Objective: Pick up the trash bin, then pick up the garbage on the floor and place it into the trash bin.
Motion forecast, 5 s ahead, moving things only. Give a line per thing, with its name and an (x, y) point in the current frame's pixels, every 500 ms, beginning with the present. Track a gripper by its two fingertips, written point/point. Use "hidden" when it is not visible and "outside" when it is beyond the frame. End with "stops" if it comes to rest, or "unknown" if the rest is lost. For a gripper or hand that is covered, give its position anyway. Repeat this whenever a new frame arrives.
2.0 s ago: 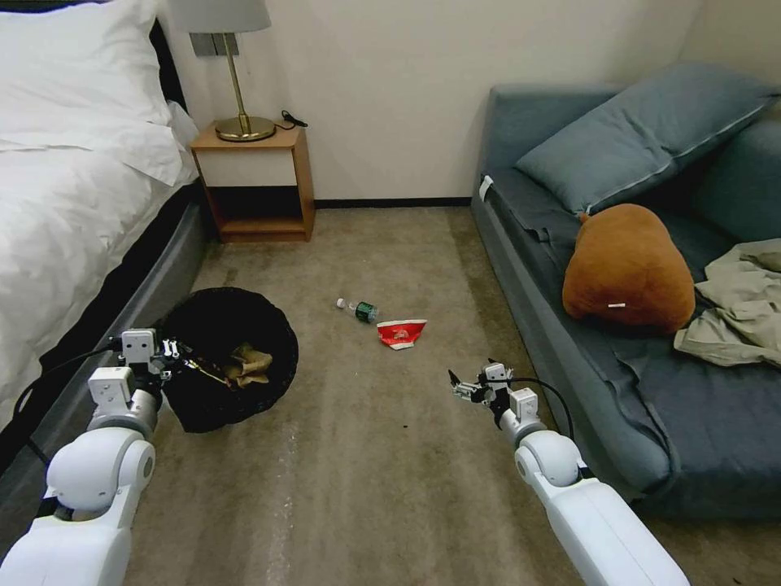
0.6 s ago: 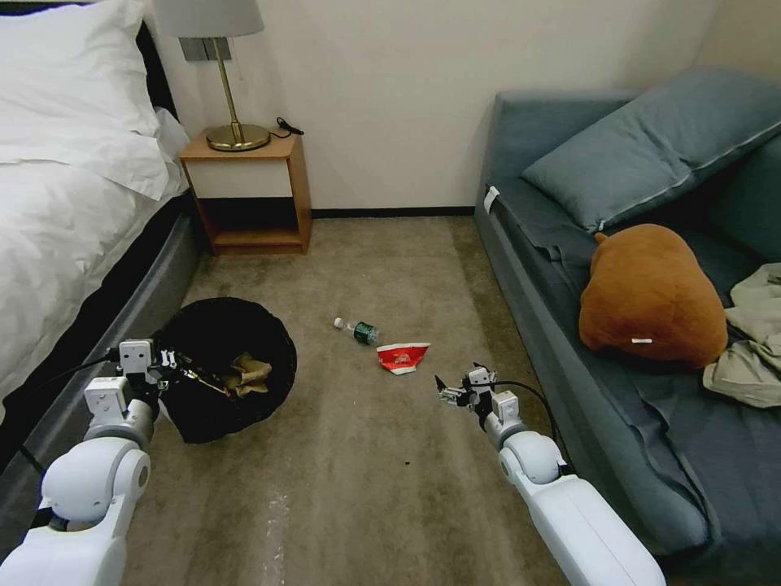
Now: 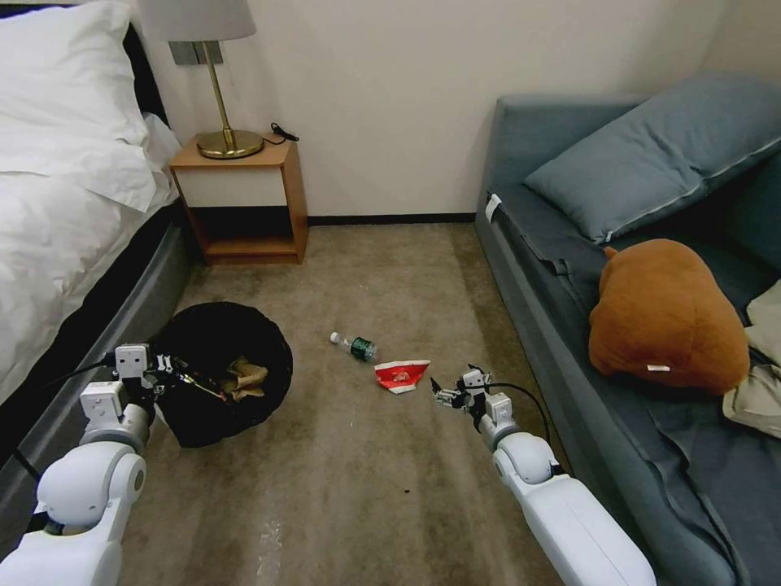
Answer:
trash bin with black liner: (221, 374) (220, 374) (220, 375) (218, 377) (217, 377) (215, 385) (204, 387) (210, 388) (217, 388) stops
red and white paper wrapper: (402, 375) (402, 399) (404, 426) (406, 455) (408, 483) (408, 483) (408, 483) (408, 483) (408, 483) (407, 483) (403, 479)
clear plastic bottle with green label: (355, 347) (354, 366) (354, 389) (353, 413) (353, 437) stops
robot's left gripper: (163, 344)/(165, 344) (162, 344)/(164, 344) (162, 345)/(164, 345) (161, 349)/(163, 348) (159, 348)/(161, 348) (156, 357)/(158, 357) (144, 357)/(147, 356) (154, 350)/(157, 350) (161, 356)/(164, 356) stops
robot's right gripper: (469, 366)/(432, 380) (469, 368)/(432, 381) (468, 370)/(431, 384) (462, 375)/(426, 389) (449, 377)/(414, 395) (402, 359)/(372, 388) (407, 379)/(385, 416) (415, 424)/(405, 473) (414, 444)/(408, 492) (411, 449)/(404, 494) (406, 457)/(402, 482)

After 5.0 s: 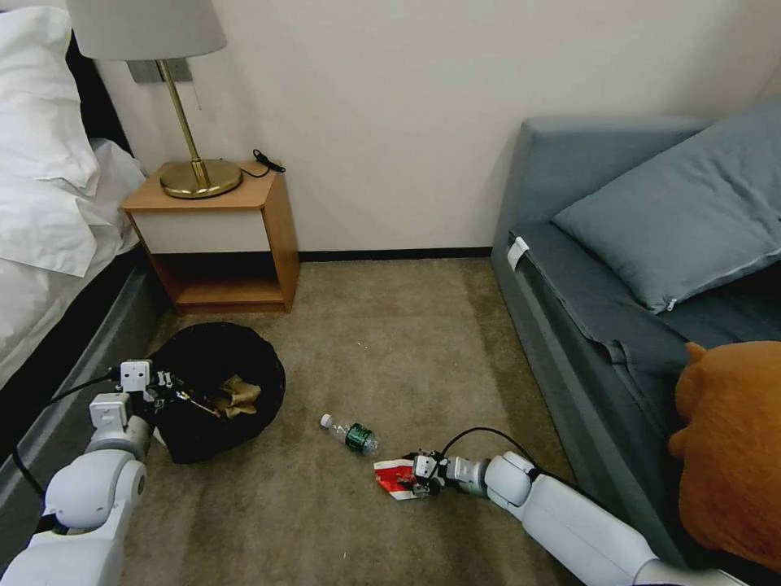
trash bin with black liner: (217, 392) (220, 392) (223, 392) (229, 385) (235, 380) (232, 380) (231, 380) (228, 382) (221, 384) (213, 385) (210, 388)
red and white paper wrapper: (403, 479) (415, 444) (420, 378) (379, 297) (297, 290) (242, 319) (237, 338) (242, 371) (235, 372) (228, 372) (224, 374)
robot's left gripper: (163, 361)/(165, 361) (165, 361)/(167, 361) (169, 360)/(171, 360) (172, 355)/(175, 355) (179, 348)/(182, 348) (177, 348)/(179, 348) (176, 349)/(178, 349) (175, 351)/(177, 351) (166, 355)/(168, 355) (154, 355)/(156, 355) (151, 358)/(153, 358)
robot's right gripper: (406, 457)/(402, 482) (413, 451)/(413, 451) (416, 377)/(416, 378) (398, 311)/(398, 311) (332, 283)/(332, 284) (244, 321)/(243, 321) (237, 336)/(233, 345) (239, 327)/(225, 363) (269, 306)/(250, 352) (318, 291)/(300, 331) (354, 323)/(337, 360)

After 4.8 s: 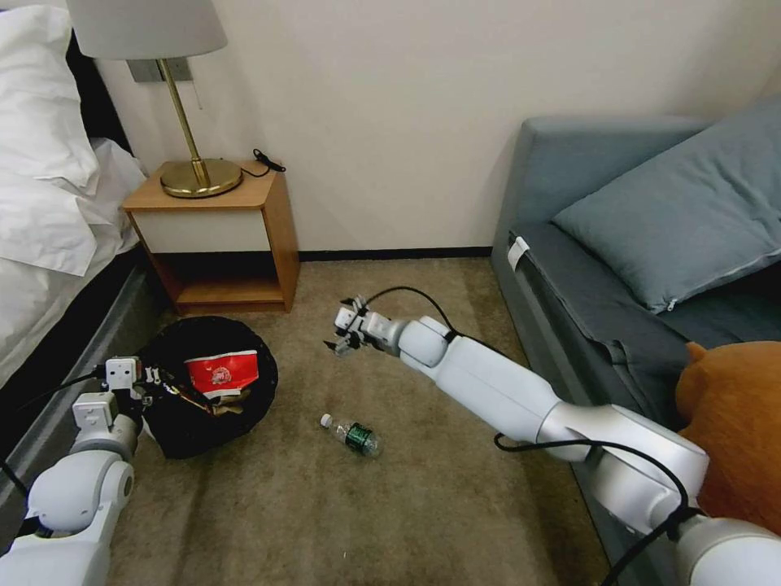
clear plastic bottle with green label: (353, 437) (353, 437) (353, 437) (353, 437) (353, 437) (352, 437) (351, 435) (358, 383) (364, 331) (314, 294) (239, 314)
robot's right gripper: (345, 305)/(328, 343) (357, 361)/(341, 397) (360, 390)/(344, 428) (365, 400)/(349, 438) (367, 411)/(353, 449) (366, 421)/(355, 452) (362, 432)/(358, 444) (368, 413)/(366, 419) (377, 332)/(375, 338) (322, 292)/(320, 299) (254, 315)/(251, 323)

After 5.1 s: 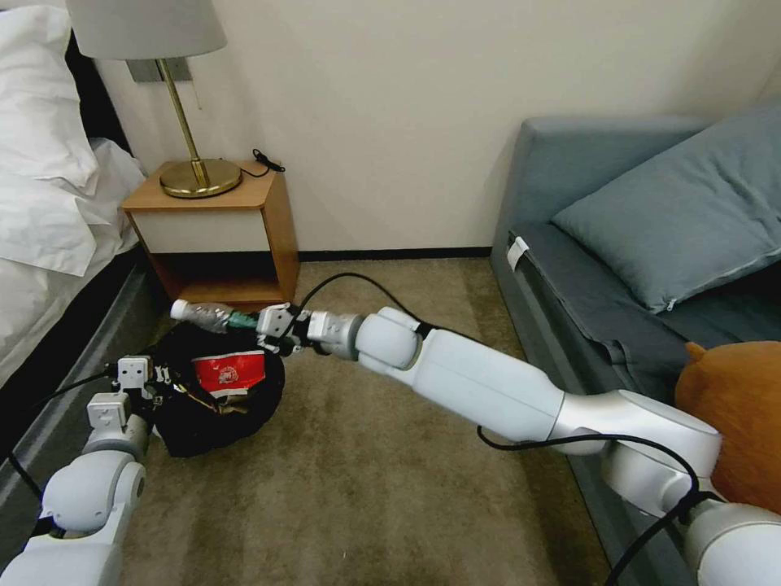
trash bin with black liner: (217, 385) (217, 385) (218, 384) (219, 382) (220, 366) (219, 366) (219, 381) (221, 393) stops
red and white paper wrapper: (229, 372) (229, 372) (229, 372) (228, 367) (228, 354) (229, 371) (230, 393) (232, 399) stops
clear plastic bottle with green label: (225, 320) (215, 355) (210, 382) (210, 395) (221, 384) (224, 390) (222, 406) (224, 412) stops
robot's left gripper: (160, 355)/(162, 355) (160, 355)/(163, 355) (161, 354)/(164, 354) (160, 355)/(162, 355) (159, 341)/(161, 341) (158, 367)/(159, 366) (163, 387)/(165, 385) (162, 395)/(173, 383) (144, 396)/(178, 371) (135, 381)/(184, 363) (154, 350)/(209, 345)
robot's right gripper: (244, 322)/(242, 331) (231, 362)/(229, 371) (236, 361)/(226, 397) (246, 335)/(231, 385) (292, 266)/(269, 309) (342, 270)/(313, 305) (350, 304)/(322, 337) (350, 311)/(322, 344) (351, 314)/(322, 346) (360, 310)/(327, 338) (414, 317)/(375, 329)

